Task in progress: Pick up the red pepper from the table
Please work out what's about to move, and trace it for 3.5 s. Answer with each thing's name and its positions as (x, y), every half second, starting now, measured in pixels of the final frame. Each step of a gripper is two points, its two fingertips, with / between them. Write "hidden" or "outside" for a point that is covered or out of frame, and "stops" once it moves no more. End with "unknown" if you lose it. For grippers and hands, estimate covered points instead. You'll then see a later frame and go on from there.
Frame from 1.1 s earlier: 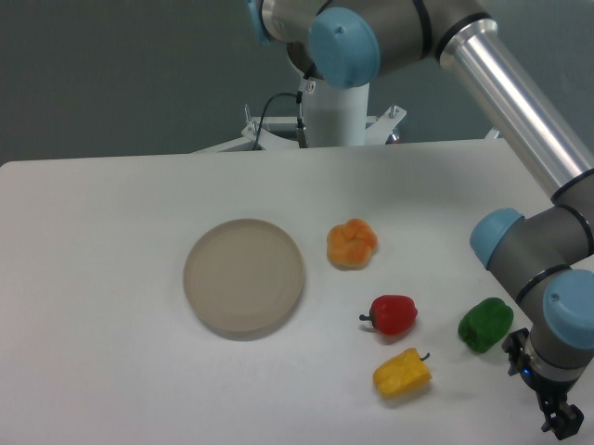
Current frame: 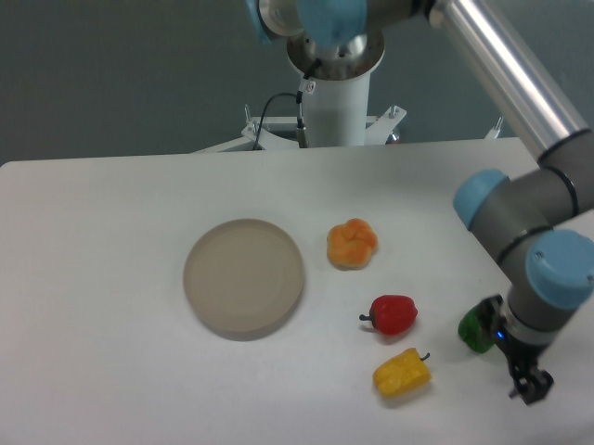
red pepper: (393, 315) (393, 315) (393, 315) (393, 315) (393, 315) (393, 313) (400, 313) (480, 299)
gripper: (519, 395)/(488, 343) (463, 322)/(441, 276) (424, 319)/(406, 275) (399, 322)/(380, 279) (400, 332)/(381, 289) (398, 330)/(383, 295) (404, 328)/(392, 302) (484, 316)/(470, 286)

